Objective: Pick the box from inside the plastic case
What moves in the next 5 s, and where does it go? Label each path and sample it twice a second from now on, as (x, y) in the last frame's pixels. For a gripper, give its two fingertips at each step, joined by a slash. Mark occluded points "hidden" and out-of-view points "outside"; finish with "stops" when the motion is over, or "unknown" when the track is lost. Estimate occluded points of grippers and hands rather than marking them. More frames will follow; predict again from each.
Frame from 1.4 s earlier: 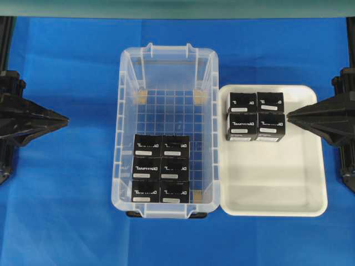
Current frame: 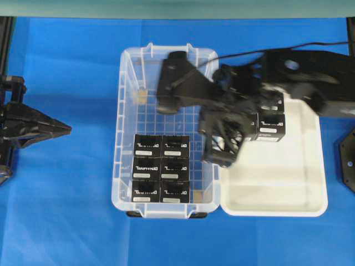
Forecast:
black box with white label: (176, 146) (176, 146) (176, 146) (176, 146) (176, 146) (175, 142) (174, 131) (176, 117) (186, 95) (216, 90) (264, 118)
right gripper: (206, 105)/(205, 140) (192, 112)/(191, 146) (179, 118)/(177, 152) (174, 125)/(172, 158) (174, 130)/(172, 161) (174, 127)/(172, 156) (173, 116)/(171, 145) (174, 103)/(172, 132) (187, 80)/(186, 111) (220, 75)/(219, 106) (271, 101)/(270, 132)

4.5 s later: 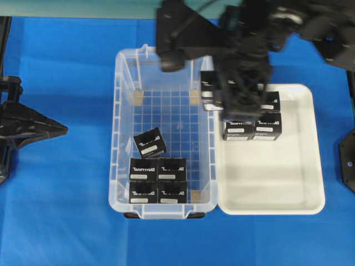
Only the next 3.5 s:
black box with white label: (216, 90) (264, 118) (260, 145) (246, 154) (242, 156) (241, 154) stops
right gripper: (220, 75)/(219, 106) (271, 101)/(270, 132) (266, 129)/(265, 157) (251, 139)/(250, 166) (245, 142)/(244, 169) (243, 140)/(242, 167) (243, 134)/(241, 165) (246, 114)/(246, 150)

